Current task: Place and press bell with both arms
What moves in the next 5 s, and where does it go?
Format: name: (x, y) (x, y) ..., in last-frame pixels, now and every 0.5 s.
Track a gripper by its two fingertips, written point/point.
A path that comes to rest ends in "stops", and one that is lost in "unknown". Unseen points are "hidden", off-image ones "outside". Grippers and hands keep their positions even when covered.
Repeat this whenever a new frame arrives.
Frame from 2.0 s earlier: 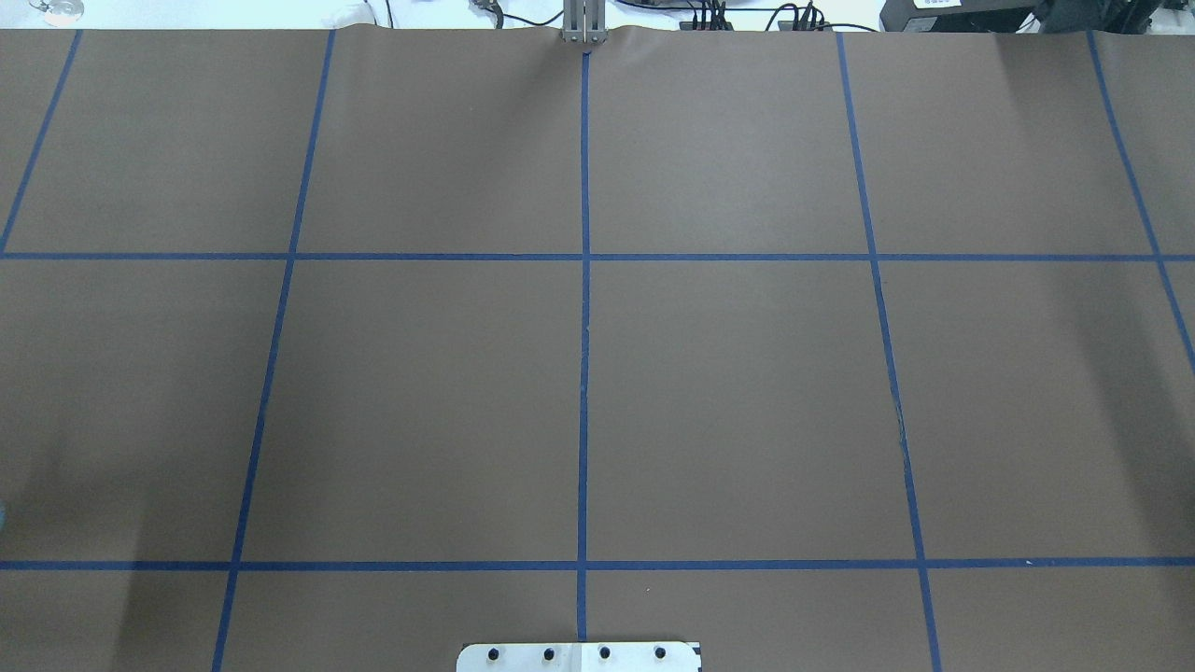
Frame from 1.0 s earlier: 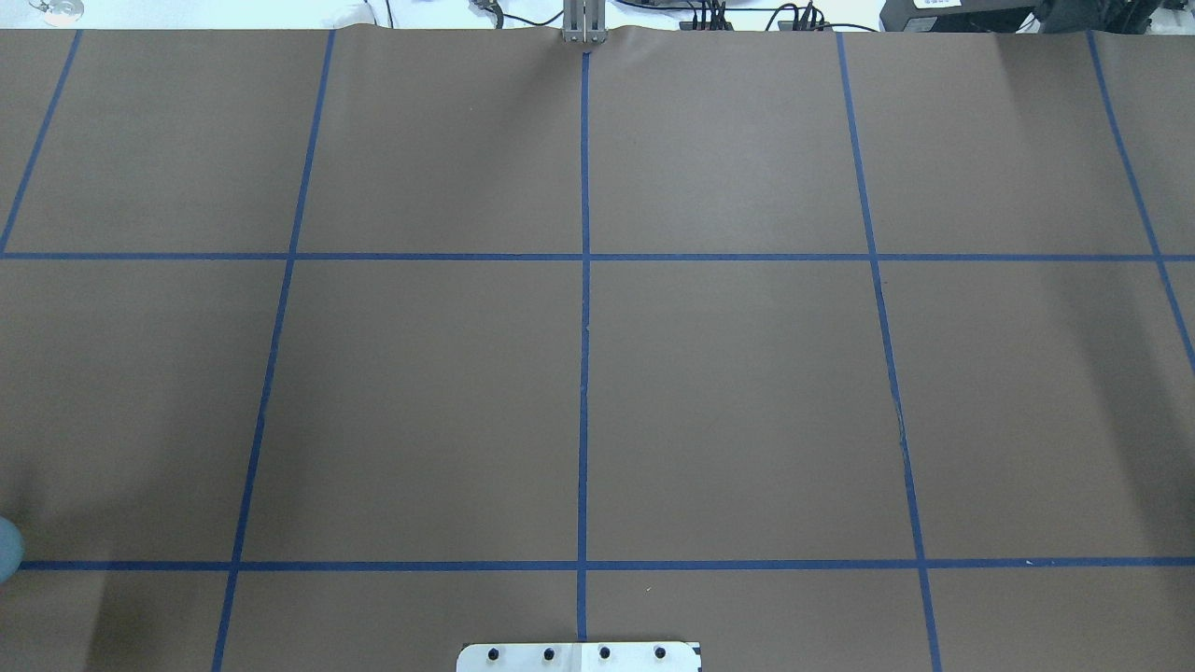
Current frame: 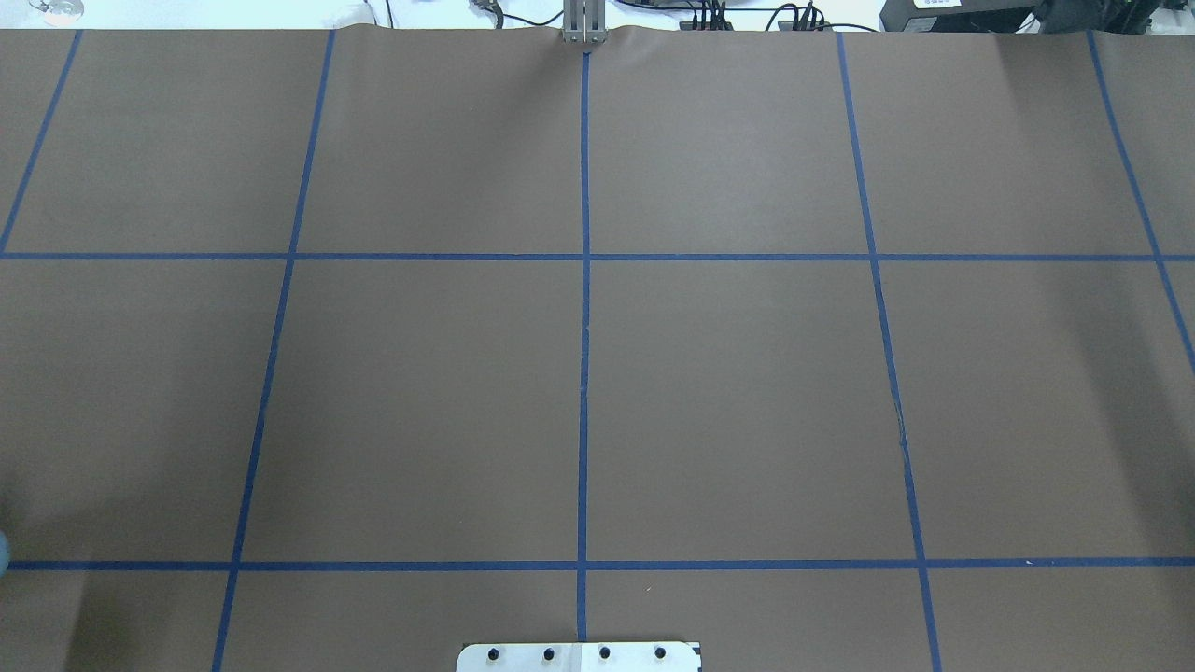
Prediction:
light blue bell: hidden hidden hidden hidden hidden hidden hidden hidden (374, 185) (515, 209) (601, 236)
robot's left gripper: outside outside outside outside outside outside outside/(12, 171) (161, 141)/(208, 128) (377, 171)/(421, 172) (505, 192)/(548, 199) (585, 218)/(626, 228)

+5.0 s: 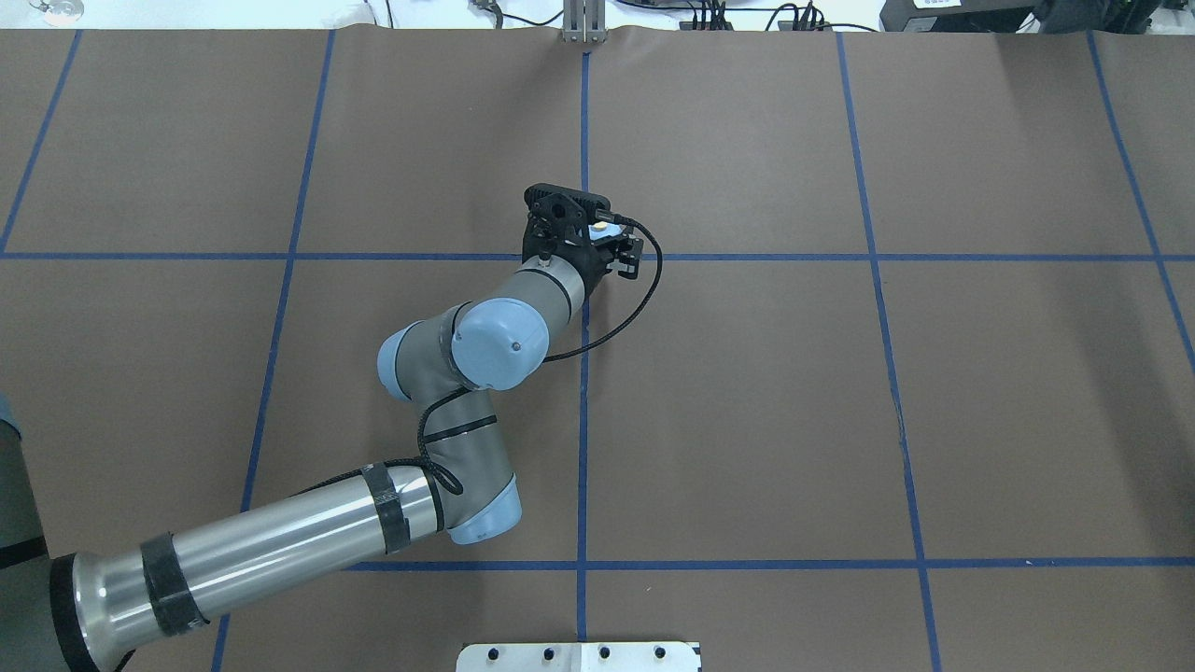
light blue bell: (605, 237) (637, 269) (639, 279) (638, 287) (636, 293) stops
robot's left gripper: (586, 220)/(628, 229) (618, 249)/(659, 260) (625, 258)/(666, 269) (625, 264)/(666, 276) (622, 264)/(675, 279) (626, 238)/(689, 254) (577, 169)/(641, 183) (449, 123)/(512, 137) (236, 95)/(298, 114) (137, 115)/(200, 138) (85, 147)/(148, 173)
robot's right gripper: outside outside outside outside outside outside outside (1160, 190)/outside (922, 184)/(994, 187) (787, 233)/(860, 232) (660, 252)/(730, 258)

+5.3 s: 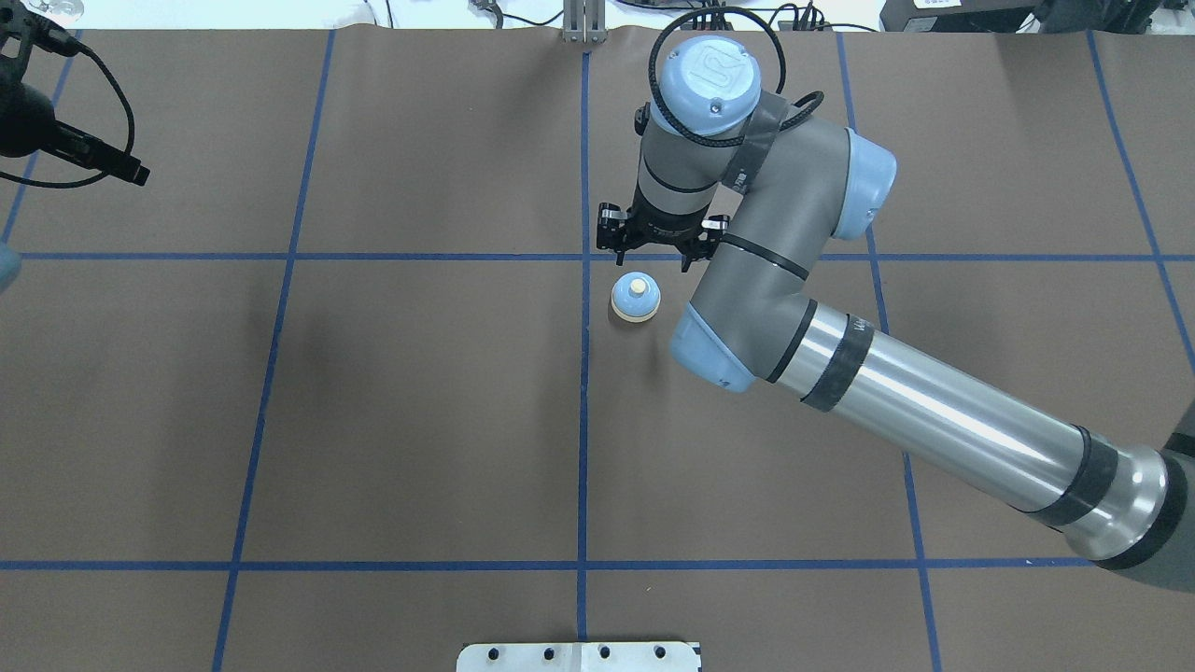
robot's left gripper: (81, 150)/(144, 177) (80, 149)/(143, 176) (81, 150)/(144, 176) (81, 150)/(144, 177) (81, 149)/(143, 176) (73, 145)/(136, 171) outside/(36, 158) outside outside outside outside
robot's right gripper: (622, 260)/(685, 266) (634, 270)/(638, 271) (641, 274)/(641, 274) (644, 285)/(644, 285) (641, 272)/(641, 272) (652, 218)/(683, 223) (817, 169)/(892, 185) (1087, 164)/(1162, 171) outside outside outside

